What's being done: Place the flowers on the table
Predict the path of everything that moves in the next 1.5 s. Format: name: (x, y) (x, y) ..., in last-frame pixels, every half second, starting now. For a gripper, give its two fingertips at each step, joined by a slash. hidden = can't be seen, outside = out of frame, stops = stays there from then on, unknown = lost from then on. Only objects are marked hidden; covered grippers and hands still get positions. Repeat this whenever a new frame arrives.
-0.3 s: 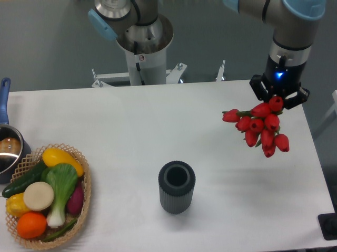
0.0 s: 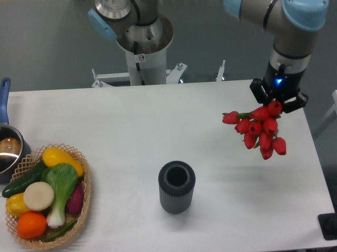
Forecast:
red tulip bouquet: (259, 127) (247, 144) (242, 154) (237, 161)
robot gripper: (271, 107)/(278, 110) (259, 127)/(266, 130) (254, 138)/(261, 141) (247, 135)/(271, 145)

